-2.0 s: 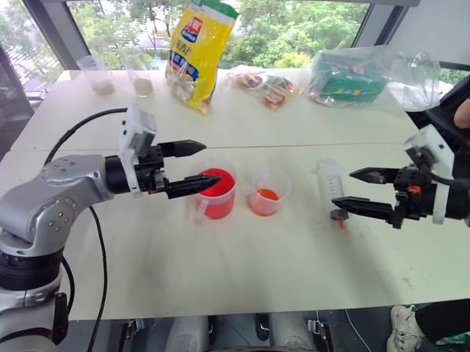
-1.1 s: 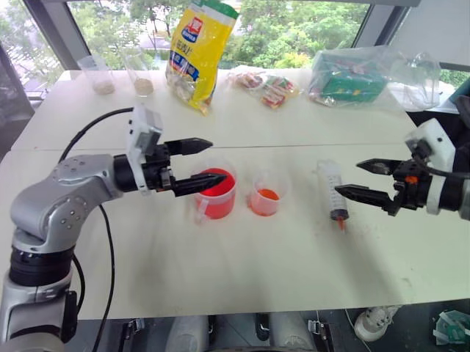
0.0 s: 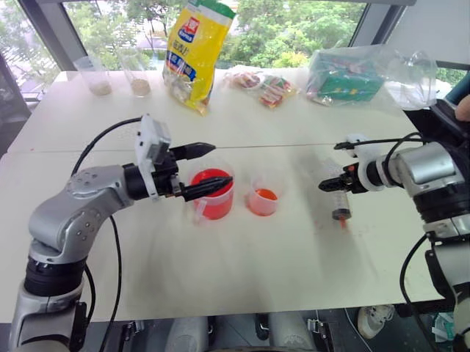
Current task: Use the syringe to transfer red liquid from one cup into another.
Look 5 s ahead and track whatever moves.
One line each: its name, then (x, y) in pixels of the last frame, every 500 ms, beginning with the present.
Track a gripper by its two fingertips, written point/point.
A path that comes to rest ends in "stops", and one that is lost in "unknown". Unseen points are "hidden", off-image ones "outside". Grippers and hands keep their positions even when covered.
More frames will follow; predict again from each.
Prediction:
clear plastic syringe: (336, 191) (330, 177) (247, 110) (218, 125) (210, 148) (210, 156) (212, 153) (211, 149) (211, 146) (206, 149) (208, 111)
left gripper: (217, 147)/(234, 178) (202, 131)/(220, 161) (179, 99)/(198, 129) (176, 91)/(196, 121) (183, 94)/(201, 125) (198, 102)/(210, 123) (214, 110)/(215, 114) (214, 102)/(216, 106) (213, 95)/(215, 98) (197, 89)/(204, 103) (166, 109)/(184, 132)
right gripper: (318, 186)/(324, 186) (311, 172)/(316, 170) (227, 106)/(246, 96) (200, 124)/(220, 110) (192, 148)/(211, 132) (193, 157)/(212, 141) (196, 153)/(215, 138) (196, 150)/(215, 135) (196, 149)/(215, 135) (191, 154)/(209, 139) (191, 118)/(212, 104)

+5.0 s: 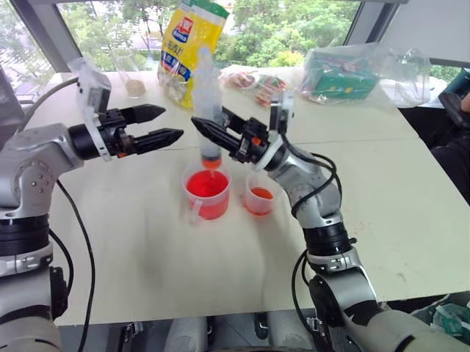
clear plastic syringe: (208, 111) (272, 81) (272, 118) (269, 132) (268, 138) (269, 140) (268, 143) (267, 147) (267, 148) (275, 132) (304, 139)
left gripper: (166, 109)/(184, 132) (198, 88)/(214, 114) (228, 88)/(241, 118) (256, 91)/(267, 123) (270, 96)/(280, 125) (274, 97)/(285, 121) (272, 104)/(280, 120) (271, 110)/(276, 119) (267, 110)/(272, 120) (237, 98)/(247, 123) (207, 110)/(219, 135)
right gripper: (191, 118)/(212, 104) (251, 88)/(277, 76) (254, 122)/(276, 109) (251, 136)/(272, 122) (251, 142)/(271, 129) (251, 141)/(272, 129) (251, 143)/(271, 130) (250, 144)/(271, 131) (250, 144)/(271, 131) (258, 126)/(281, 115) (288, 130)/(304, 124)

